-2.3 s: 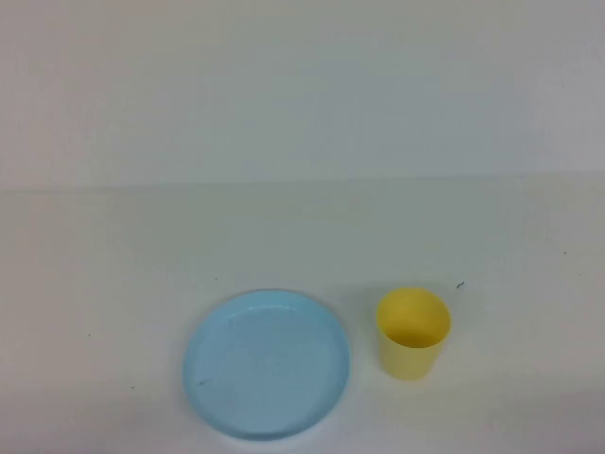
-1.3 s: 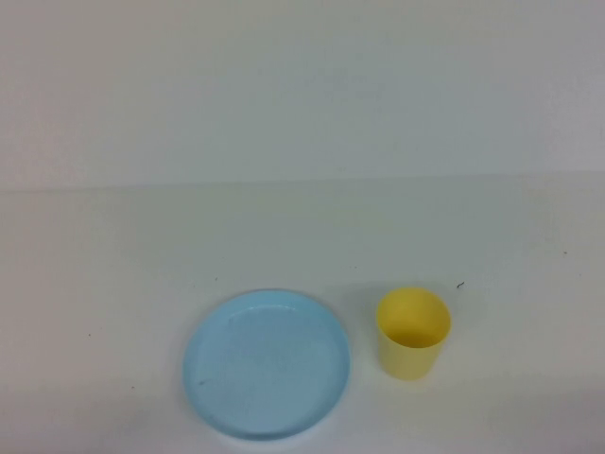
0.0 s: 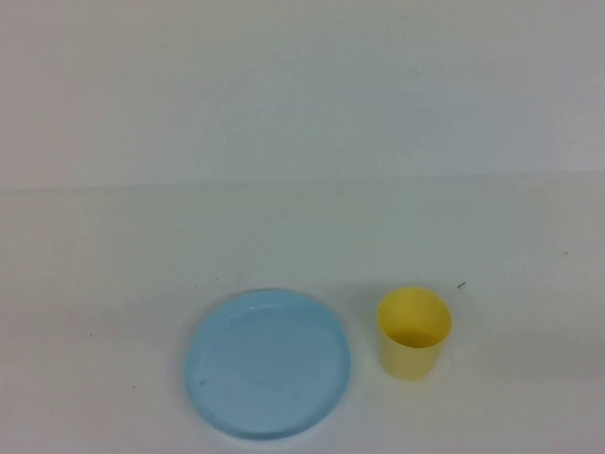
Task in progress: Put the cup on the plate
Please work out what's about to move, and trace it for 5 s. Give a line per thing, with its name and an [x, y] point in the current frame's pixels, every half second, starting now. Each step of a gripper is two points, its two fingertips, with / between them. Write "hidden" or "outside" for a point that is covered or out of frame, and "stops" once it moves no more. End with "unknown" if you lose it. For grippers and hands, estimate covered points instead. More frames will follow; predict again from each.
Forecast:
light blue plate: [267, 364] [267, 364] [267, 364] [267, 364] [267, 364] [289, 361] [315, 360] [323, 365] [332, 370] [337, 373] [337, 373]
yellow cup: [412, 332] [412, 332] [412, 332] [412, 332] [412, 332] [421, 331] [433, 329] [442, 330] [452, 331] [459, 326] [441, 311]
robot's left gripper: outside [50, 323]/[56, 323] [155, 312]/[190, 319] [178, 335]/[211, 342] [182, 364]/[208, 368] [226, 330]/[226, 330] [263, 328]/[270, 329] [234, 305]/[234, 305] [168, 224]/[168, 224] [88, 261]/[89, 261] [7, 340]/[7, 340]
robot's right gripper: outside outside outside outside outside outside outside [594, 358]/outside [499, 296]/[523, 279] [457, 323]/[479, 308] [460, 295]/[462, 293]

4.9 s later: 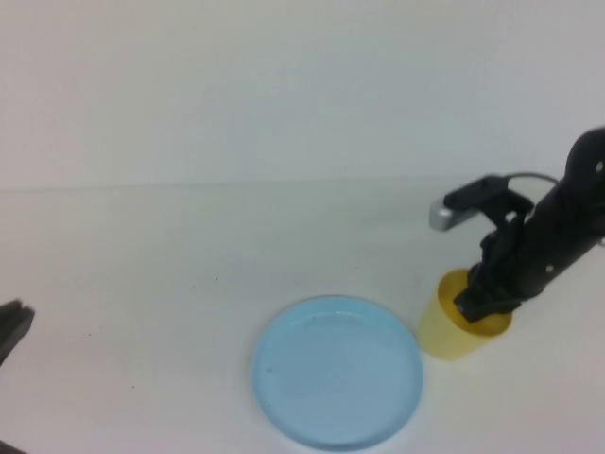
yellow cup: [463, 315] [354, 295] [350, 316] [346, 336] [345, 344] stops
robot's left gripper: [25, 315]/[25, 315] outside outside outside outside outside outside outside outside outside outside
robot's right gripper: [465, 317]/[467, 316] [360, 285]/[362, 283] [353, 342]/[355, 339] [337, 340]/[367, 314] [389, 170]/[418, 149] [470, 70]/[496, 52] [486, 80]/[512, 59] outside outside outside outside

